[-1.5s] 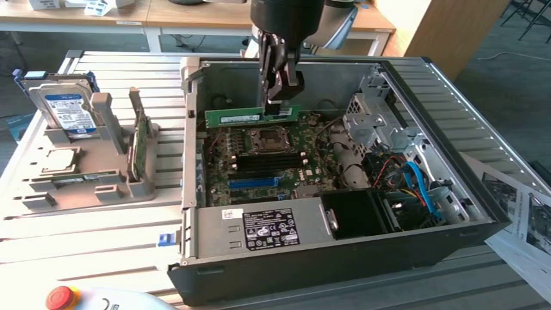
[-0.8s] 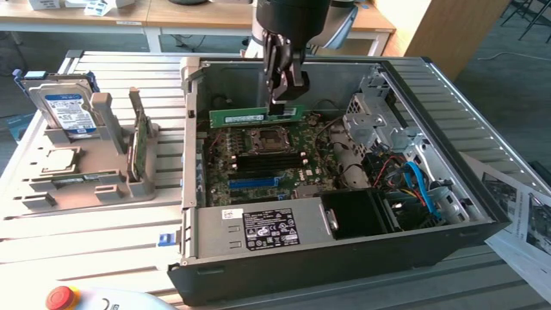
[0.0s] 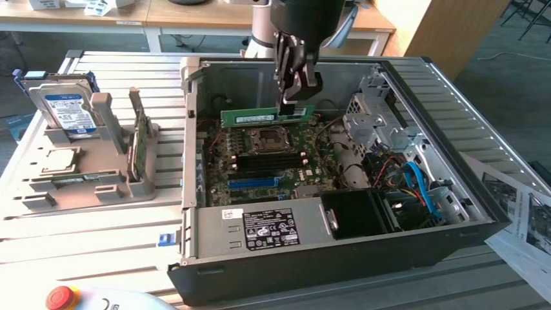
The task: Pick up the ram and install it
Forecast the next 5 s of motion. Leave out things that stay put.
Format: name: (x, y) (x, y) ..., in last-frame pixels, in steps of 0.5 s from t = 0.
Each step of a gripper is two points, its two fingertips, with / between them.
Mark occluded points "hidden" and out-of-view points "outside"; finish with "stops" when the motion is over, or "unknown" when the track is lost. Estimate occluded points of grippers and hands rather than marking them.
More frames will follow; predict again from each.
green RAM stick: (268, 116) (269, 116) (271, 116) (272, 116) (274, 116) (274, 116) (275, 115) (275, 115) (276, 113) stops
gripper: (283, 113)/(283, 114) (287, 113)/(287, 114) (287, 113)/(287, 114) (289, 113)/(289, 114) (289, 113)/(290, 114) (289, 113)/(290, 114) (290, 113)/(290, 114) (291, 112)/(291, 113) (291, 110)/(292, 111) (292, 108)/(292, 109) (292, 106)/(292, 107)

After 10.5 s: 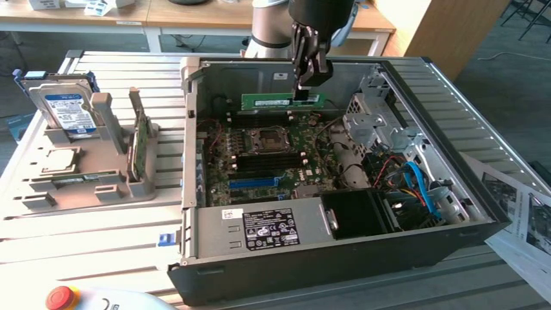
green RAM stick: (283, 102) (283, 102) (284, 102) (284, 102) (284, 102) (284, 104) (284, 106) (283, 108) (282, 110) (282, 112) (282, 115)
gripper: (298, 98)/(298, 99) (298, 98)/(298, 99) (298, 98)/(298, 99) (298, 98)/(298, 98) (298, 98)/(298, 99) (298, 100)/(298, 101) (297, 103)/(298, 104) (297, 105)/(297, 106) (296, 108)/(297, 108) (296, 110)/(296, 111) (295, 113)/(295, 113)

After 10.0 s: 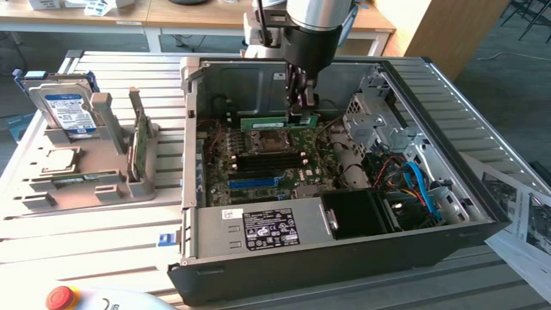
green RAM stick: (279, 124) (278, 125) (278, 127) (278, 129) (277, 131) (277, 133) (277, 135) (276, 137) (276, 138) stops
gripper: (291, 121)/(291, 122) (291, 123)/(291, 124) (290, 126)/(290, 126) (290, 127)/(290, 128) (289, 130)/(289, 130) (289, 132)/(289, 132) (288, 134)/(289, 134) (288, 135)/(288, 136) (288, 137)/(288, 138) stops

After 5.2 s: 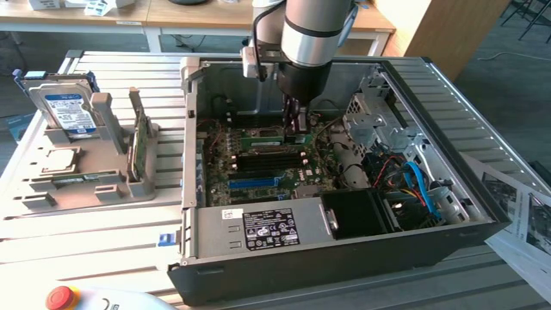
green RAM stick: (275, 142) (275, 144) (275, 146) (275, 146) (275, 146) (275, 148) (275, 149) (274, 151) (274, 152) stops
gripper: (287, 141)/(287, 142) (286, 143)/(287, 144) (286, 143)/(286, 144) (286, 143)/(286, 144) (286, 143)/(286, 144) (286, 145)/(286, 145) (286, 147)/(286, 147) (285, 148)/(285, 149) (285, 150)/(285, 151) stops

